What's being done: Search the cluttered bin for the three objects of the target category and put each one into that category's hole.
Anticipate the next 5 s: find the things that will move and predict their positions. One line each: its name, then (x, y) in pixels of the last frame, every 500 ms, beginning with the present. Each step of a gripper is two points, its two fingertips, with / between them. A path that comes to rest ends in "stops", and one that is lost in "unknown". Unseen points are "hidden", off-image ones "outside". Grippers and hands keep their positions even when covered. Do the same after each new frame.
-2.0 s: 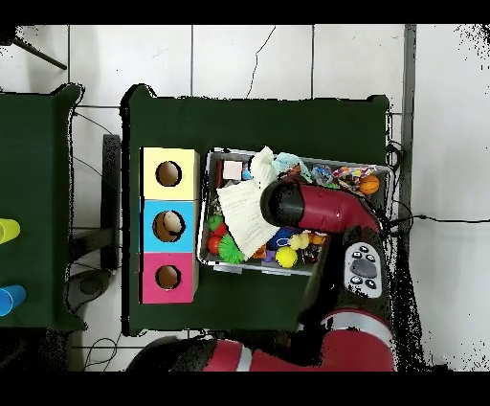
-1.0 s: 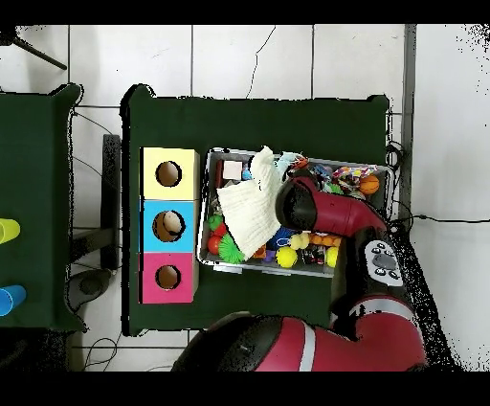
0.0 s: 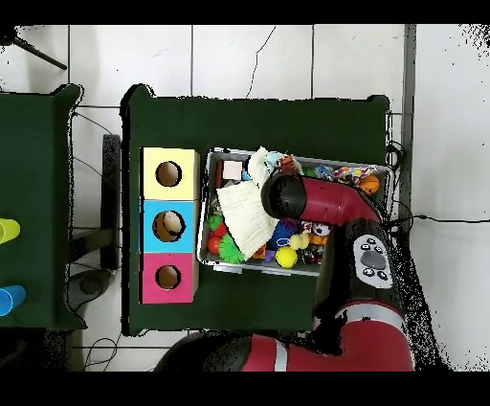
orange plush tiger toy: (286, 163) (281, 155) (288, 144) (302, 149) (299, 149) (291, 146) hidden hidden hidden hidden hidden
light blue cloth: (284, 172) (285, 173) (287, 175) (290, 177) (292, 178) (293, 179) stops
gripper: (288, 174)/(302, 178) (280, 163)/(295, 168) (281, 145)/(295, 149) (285, 147)/(285, 147) (278, 144)/(278, 144) (270, 133)/(285, 136) (284, 112)/(299, 115) (290, 119)/(305, 123) (290, 137)/(304, 140) (291, 140)/(304, 143) (292, 149)/(306, 152)

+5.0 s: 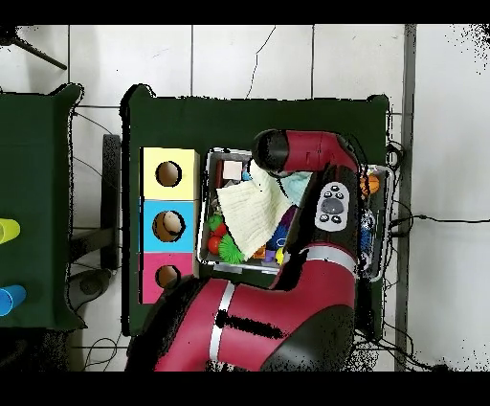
orange plush tiger toy: hidden hidden hidden hidden (296, 125) (297, 90) hidden hidden hidden hidden hidden
gripper: (294, 150)/(308, 153) (295, 148)/(309, 151) (296, 144)/(308, 146) (302, 145)/(304, 146) (306, 128)/(308, 128) (303, 72)/(305, 72) (289, 140)/(291, 141) (259, 184)/(261, 185) (237, 204)/(239, 205) (215, 234)/(216, 235) (202, 247)/(204, 248)

